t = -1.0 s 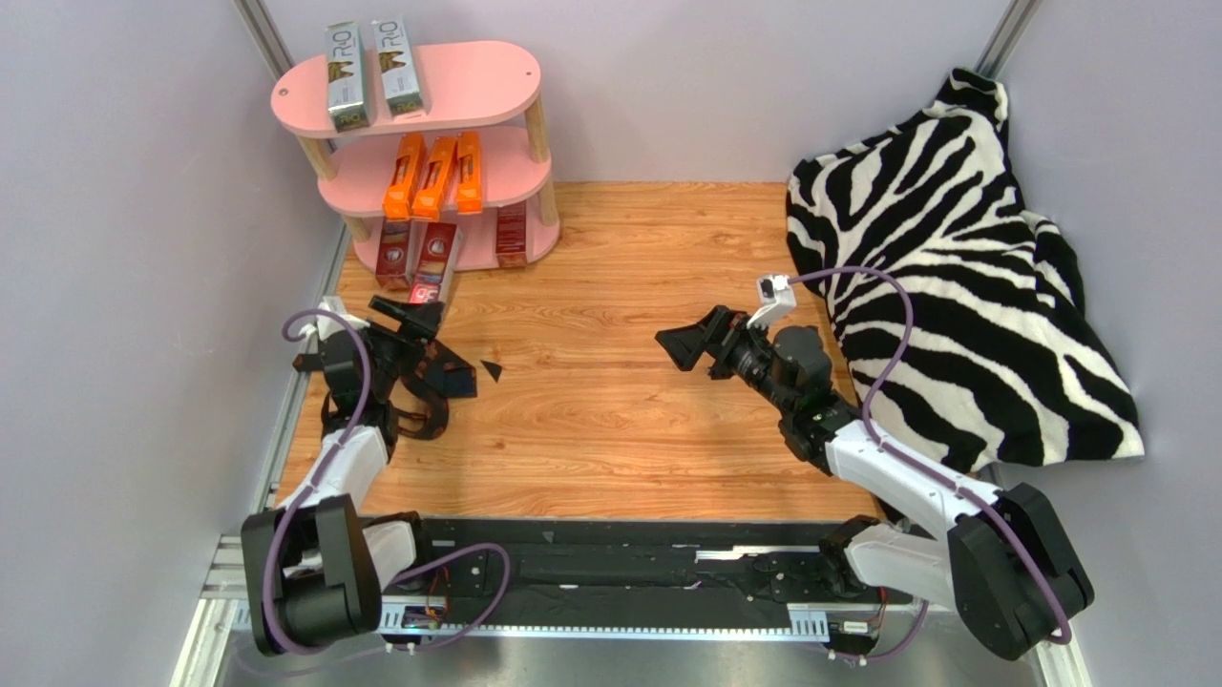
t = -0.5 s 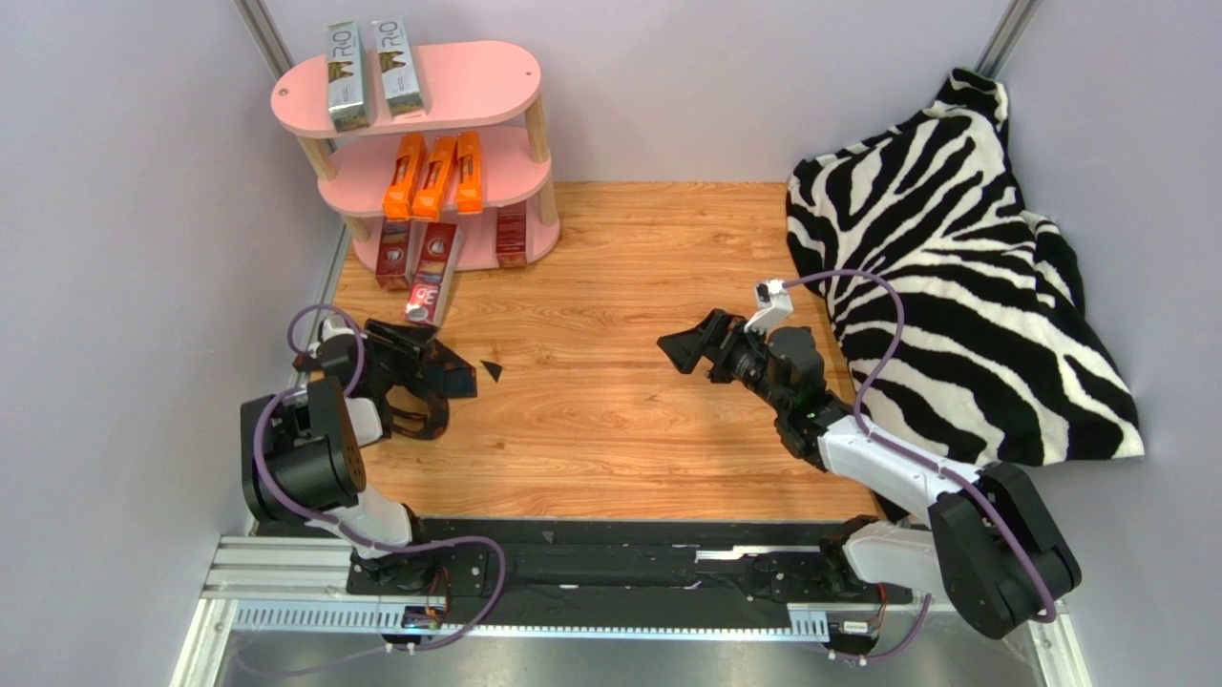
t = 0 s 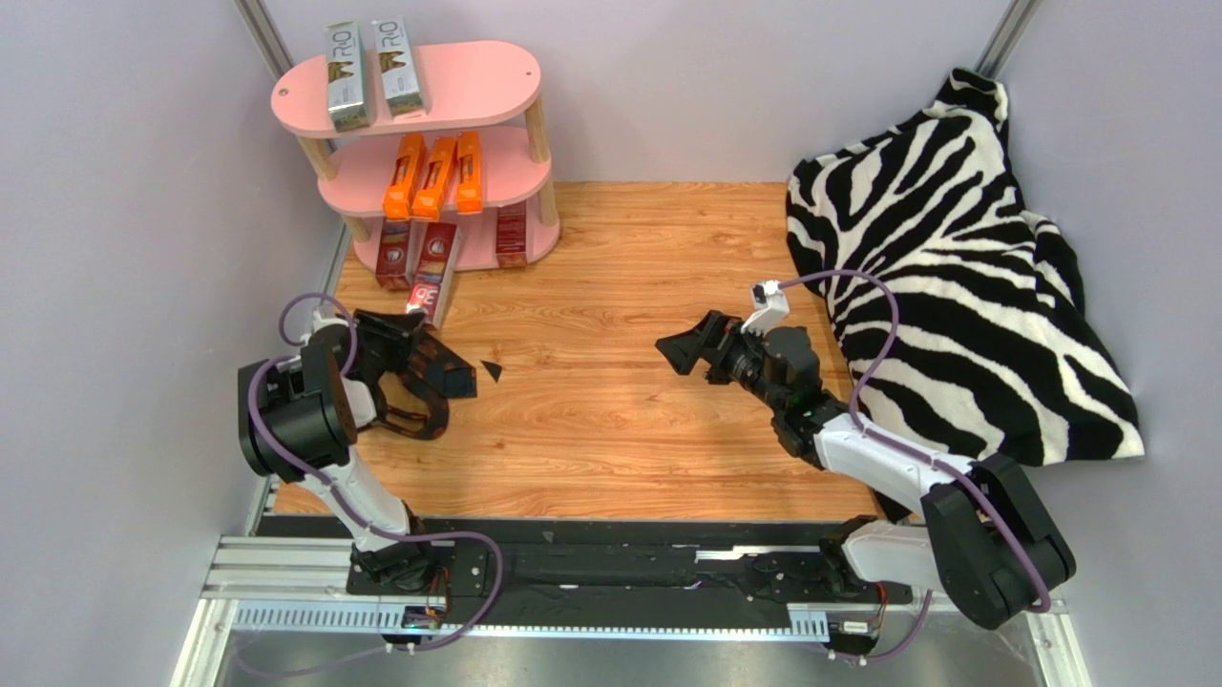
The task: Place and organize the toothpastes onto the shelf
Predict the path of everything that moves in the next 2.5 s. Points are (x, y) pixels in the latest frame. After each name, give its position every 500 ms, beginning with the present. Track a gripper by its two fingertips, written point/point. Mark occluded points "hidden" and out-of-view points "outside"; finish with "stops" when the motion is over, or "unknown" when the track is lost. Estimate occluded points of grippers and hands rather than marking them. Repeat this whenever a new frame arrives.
red toothpaste box: (431, 275) (439, 263) (450, 243) (452, 234) stops
robot's left gripper: (418, 328)/(421, 313) (418, 312)/(420, 302) (439, 291)/(441, 282) (448, 281)/(451, 269) (454, 294)/(459, 278) (446, 281)/(458, 264)

